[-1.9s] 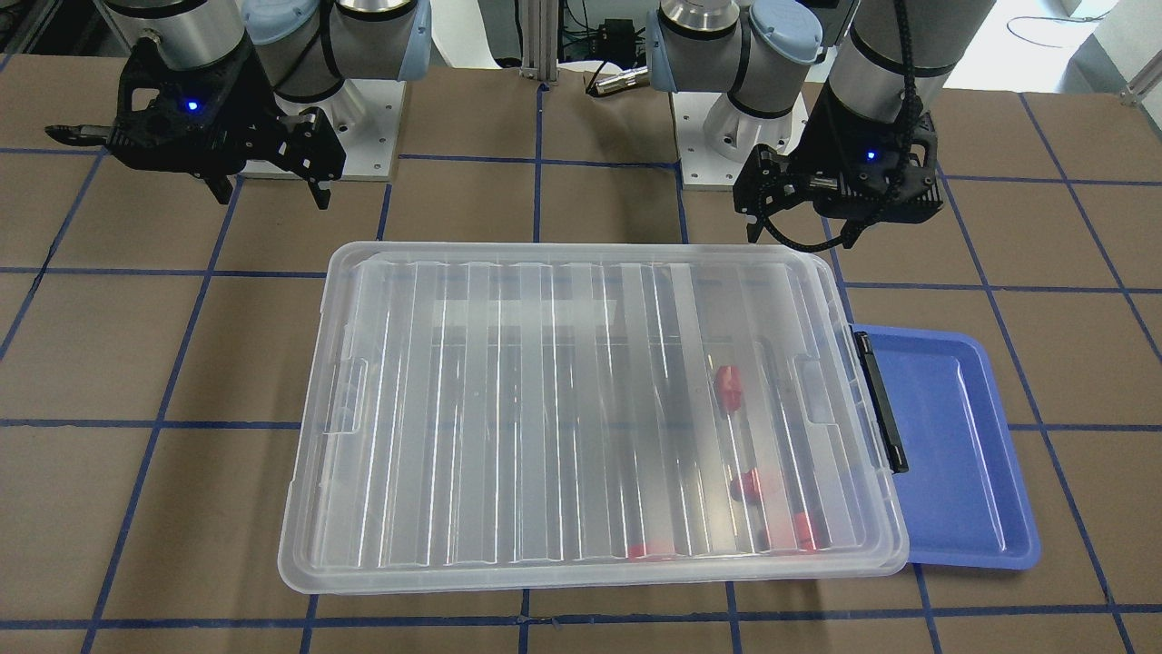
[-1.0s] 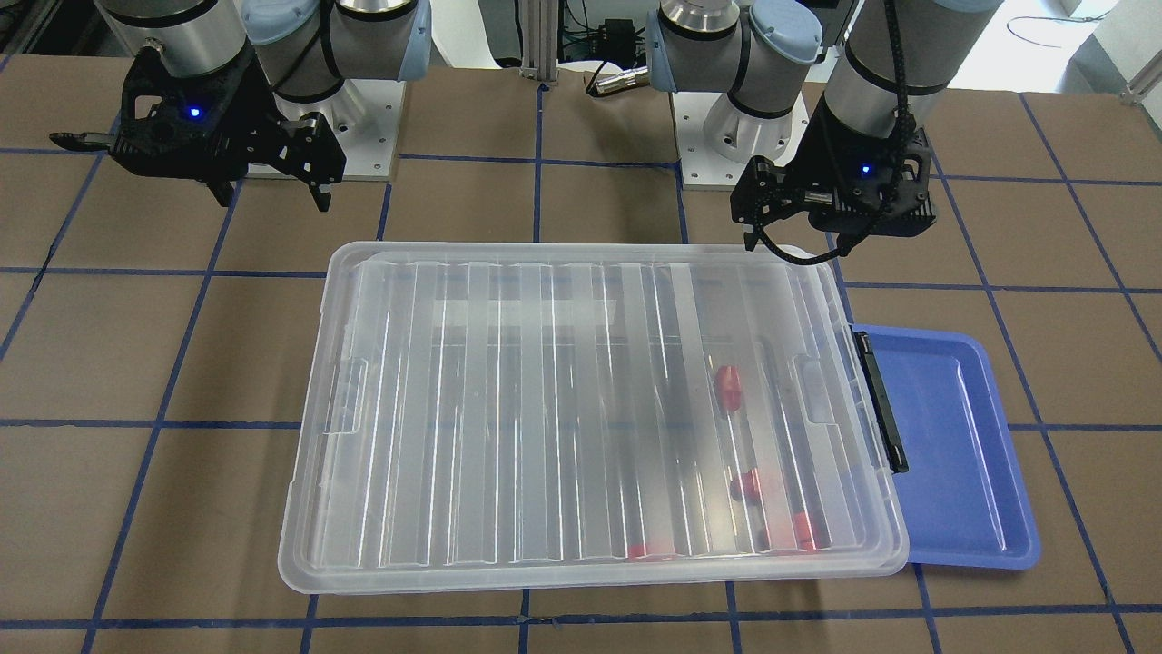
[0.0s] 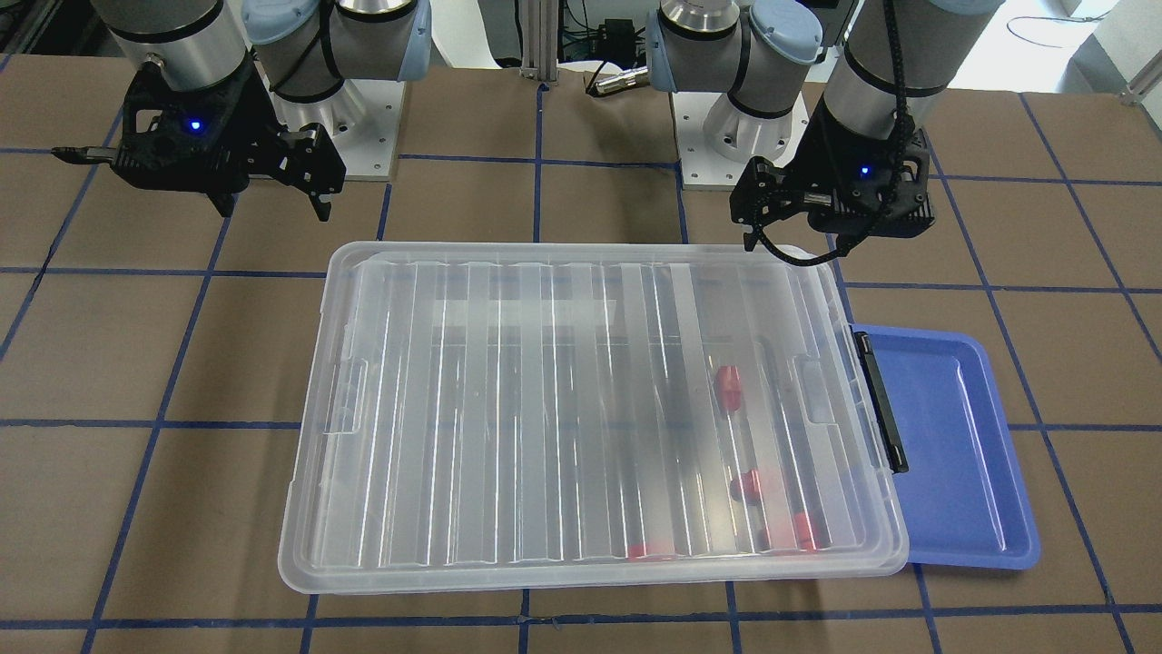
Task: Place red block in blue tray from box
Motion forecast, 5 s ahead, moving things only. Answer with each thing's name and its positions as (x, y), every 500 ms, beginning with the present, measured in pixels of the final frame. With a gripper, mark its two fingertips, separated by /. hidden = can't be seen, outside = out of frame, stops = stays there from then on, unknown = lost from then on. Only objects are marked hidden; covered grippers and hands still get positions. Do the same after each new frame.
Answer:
clear plastic box lid: (588, 412) (588, 412) (587, 412) (570, 413) (552, 414) (533, 414) (468, 414) (423, 414) (388, 413) (369, 412) (369, 412)
robot's left gripper: (835, 250)/(751, 245) (834, 251)/(750, 246) (833, 252)/(750, 246) (833, 252)/(749, 247) (831, 252)/(748, 247) (823, 253)/(742, 251) (819, 256)/(739, 255) (788, 283)/(711, 278) (781, 308)/(707, 300) (772, 325)/(702, 314) (762, 343)/(695, 329)
robot's right gripper: (324, 217)/(235, 212) (332, 284)/(247, 279) (335, 354)/(252, 350) (338, 375)/(257, 371) (323, 379)/(241, 374) (282, 384)/(198, 379) (220, 383)/(132, 382) (166, 378)/(75, 379) (127, 377)/(32, 380) (113, 374)/(16, 378) (88, 333)/outside

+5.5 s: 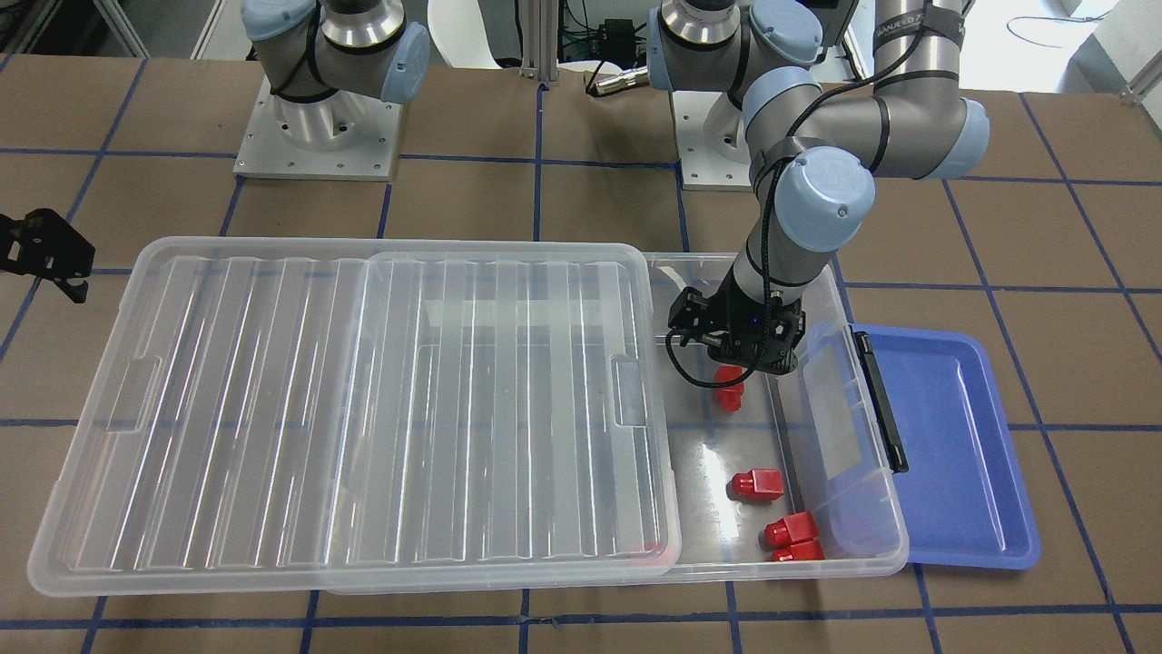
red block: (728, 387) (728, 387) (728, 387) (728, 387) (732, 384) (736, 380) (754, 370) (821, 337) (895, 322) (963, 353) (949, 384)
robot's left gripper: (750, 355)/(686, 340) (753, 361)/(691, 350) (749, 368)/(689, 358) (750, 373)/(691, 365) (745, 375)/(701, 371) (736, 376)/(715, 375) (750, 355)/(727, 354) (794, 306)/(767, 304) (906, 303)/(879, 300) (974, 342)/(949, 335) (961, 396)/(938, 388)
robot's right gripper: (78, 295)/outside (88, 287)/outside (93, 278)/outside (89, 275)/outside (91, 275)/outside (93, 276)/outside (95, 277)/outside (96, 277)/outside (93, 278)/outside (83, 283)/outside (58, 317)/outside

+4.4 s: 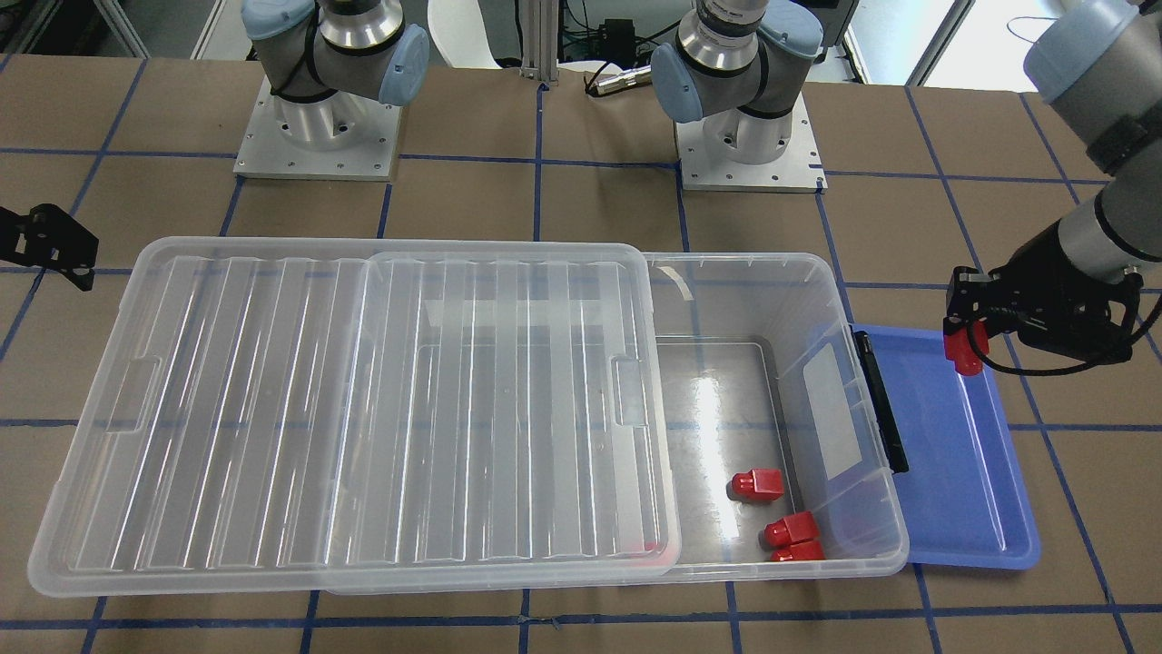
clear plastic box lid: (369, 412) (369, 412) (369, 412) (377, 413) (393, 415) (430, 416) (481, 416) (526, 414) (557, 413) (587, 412) (590, 412)
red block: (966, 347) (951, 379) (937, 410) (929, 428) stops
robot's left gripper: (967, 331)/(942, 325) (967, 388)/(943, 381) (941, 408)/(919, 401) (938, 425)/(914, 418) (965, 422)/(913, 407) (963, 375)/(906, 362) (918, 317)/(846, 307) (863, 265)/(781, 257) (829, 250)/(746, 244) (828, 243)/(744, 242) (819, 241)/(735, 239)
robot's right gripper: (85, 282)/outside (64, 301)/outside (63, 380)/outside (91, 392)/outside (100, 394)/(8, 398) (146, 401)/(56, 402) (195, 407)/(108, 404) (246, 408)/(160, 401) (288, 405)/(204, 395) (301, 403)/(218, 393) (299, 403)/(215, 392)

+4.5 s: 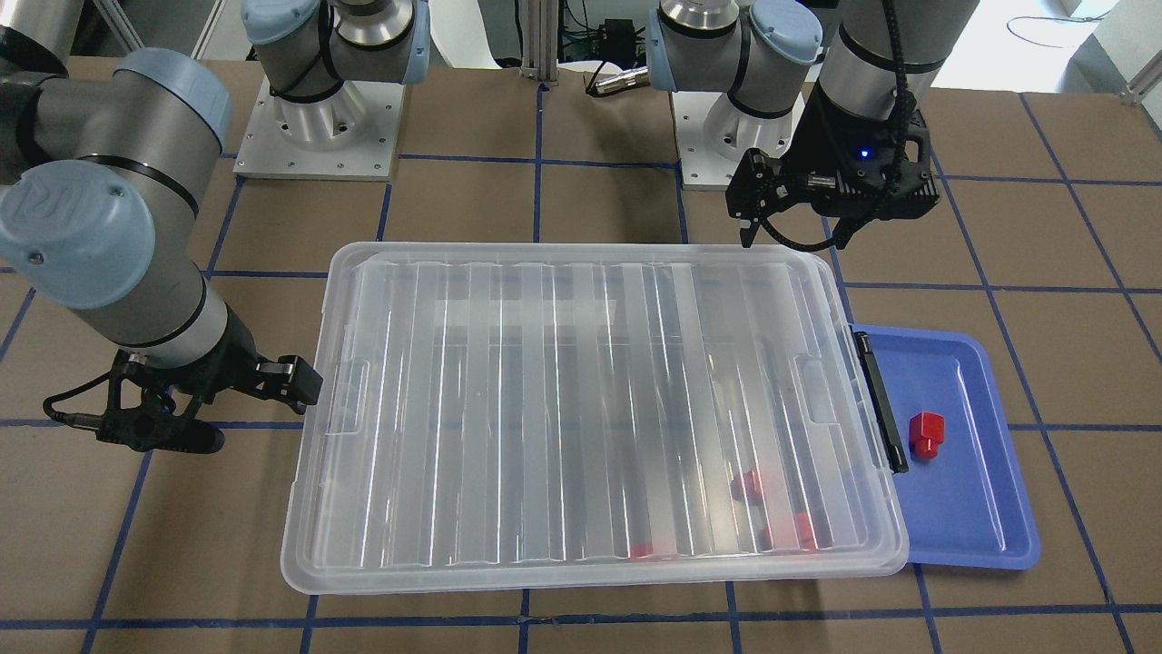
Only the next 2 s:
robot's right gripper: (302, 403)/(218, 393) (298, 402)/(213, 392) (286, 330)/(195, 318) (332, 262)/(241, 250) (342, 254)/(251, 244)

